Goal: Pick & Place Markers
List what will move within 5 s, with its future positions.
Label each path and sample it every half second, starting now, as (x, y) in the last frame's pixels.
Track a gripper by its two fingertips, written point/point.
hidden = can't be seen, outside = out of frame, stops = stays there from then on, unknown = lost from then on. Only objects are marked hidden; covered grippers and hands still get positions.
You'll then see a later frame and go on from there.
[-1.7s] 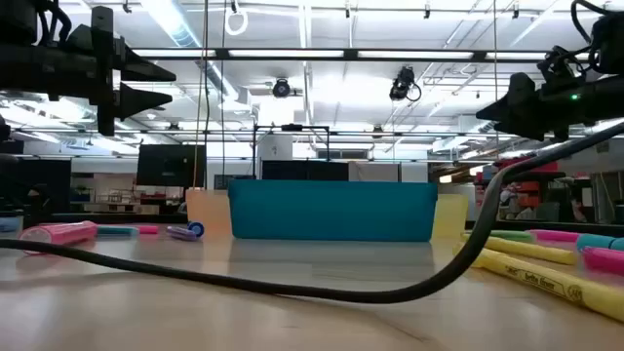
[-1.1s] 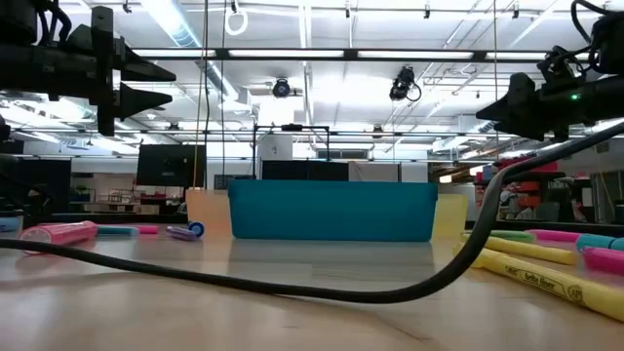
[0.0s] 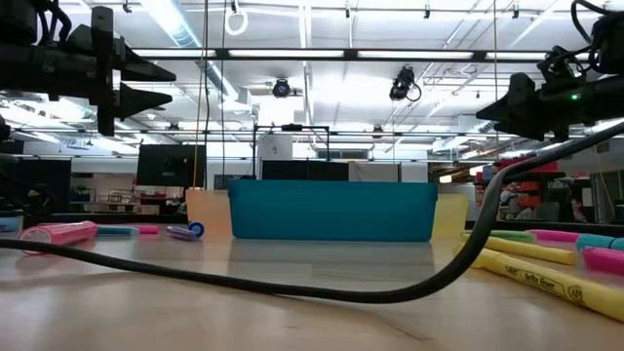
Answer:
robot's left gripper: (173, 97)/(176, 80) (173, 97)/(176, 80) (173, 97)/(176, 79) (173, 97)/(176, 80) (173, 97)/(176, 80) (174, 100)/(176, 82) (169, 98)/(176, 76) (181, 80)/(187, 58) (172, 60)/(175, 40) (166, 53)/(162, 32) (165, 47)/(160, 24)

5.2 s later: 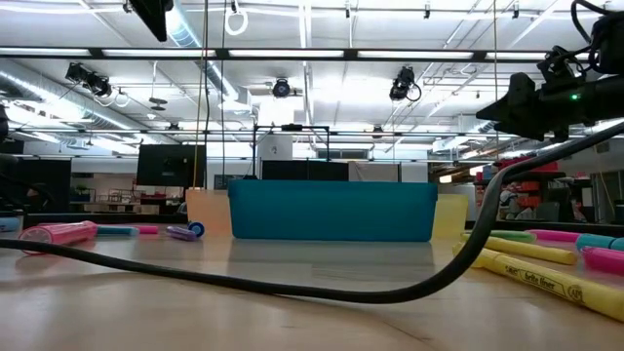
teal marker: (95, 231) (95, 231) (95, 231) (95, 231) (95, 231) (95, 231) (93, 231) (91, 231) (89, 231) (88, 232) (94, 213)
translucent pink highlighter: (59, 235) (59, 235) (59, 235) (59, 235) (59, 235) (59, 235) (51, 235) (43, 236) (37, 236) stops
robot's left gripper: (163, 41)/(158, 18) (160, 35)/(157, 6) (139, 67)/(134, 45) (140, 109)/(133, 96) (129, 162)/(116, 158) (135, 196)/(125, 202) (123, 225)/(111, 232) (125, 227)/(113, 236) (113, 234)/(108, 236) (111, 235)/(111, 235) (123, 214)/(123, 214)

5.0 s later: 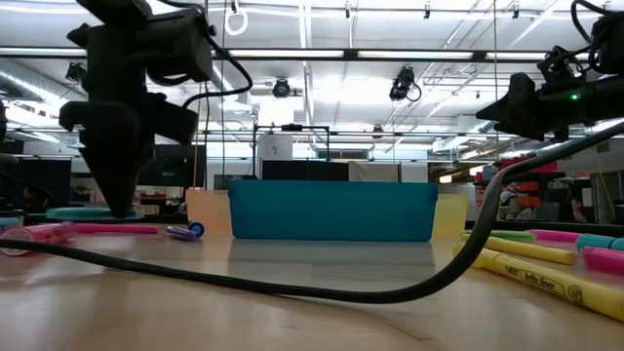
teal marker: (94, 213) (122, 147) (127, 89) (158, 107) (190, 125) (210, 139) (213, 146) hidden hidden hidden hidden
robot's left gripper: (123, 214)/(123, 214) (149, 148)/(149, 148) (153, 97)/(154, 97) (176, 111)/(177, 110) (208, 137)/(209, 136) (228, 146)/(229, 146) (222, 150)/(223, 150) (218, 173)/(219, 173) (224, 200)/(225, 201) (226, 217)/(227, 217) (219, 216)/(234, 218)

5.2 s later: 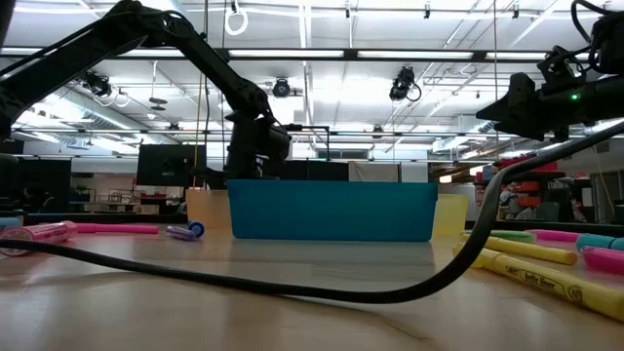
robot's left gripper: (219, 216)/(239, 219) (219, 216)/(243, 219) (225, 194)/(248, 196) (235, 163)/(256, 162) (240, 134)/(256, 129) (237, 105)/(250, 96) (230, 79)/(236, 63) (200, 69)/(189, 50) (202, 58)/(168, 41) (204, 61)/(167, 49) (190, 118)/(148, 107)

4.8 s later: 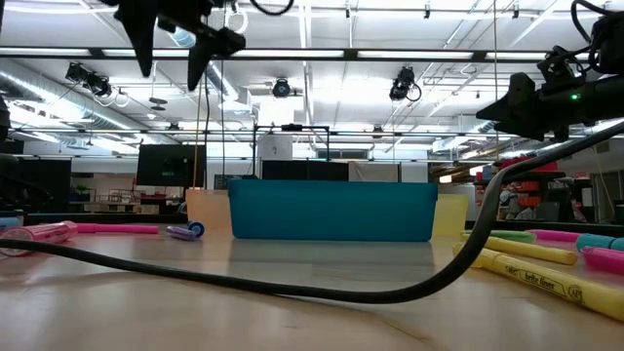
purple marker: (181, 233) (181, 233) (181, 233) (181, 233) (176, 232) (175, 232) (177, 233) (179, 233) (183, 232) (170, 205) (152, 171)
blue-capped marker: (194, 229) (194, 229) (194, 229) (194, 229) (198, 229) (199, 229) (197, 229) (204, 228) (209, 228) (207, 228) (203, 228)
robot's left gripper: (188, 92)/(149, 80) (188, 158)/(145, 153) (182, 195)/(135, 190) (179, 216)/(132, 215) (168, 232)/(118, 227) (170, 231)/(128, 225) (171, 232)/(137, 224) (179, 241)/(154, 241) (170, 241)/(167, 241) (157, 208)/(155, 208) (137, 165)/(135, 163)

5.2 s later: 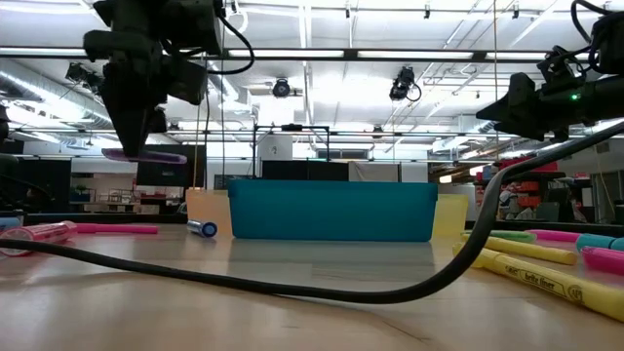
purple marker: (144, 157) (153, 150) (165, 144) (178, 137) (207, 136) (229, 140) (240, 146) hidden hidden hidden hidden
robot's left gripper: (133, 157)/(132, 156) (140, 154)/(141, 153) (157, 146)/(159, 145) (174, 132)/(176, 132) (208, 136)/(210, 136) (229, 143)/(231, 142) (239, 144)/(241, 143) (234, 173)/(236, 172) (238, 196)/(241, 196) (238, 215)/(240, 215) (233, 217)/(243, 217)

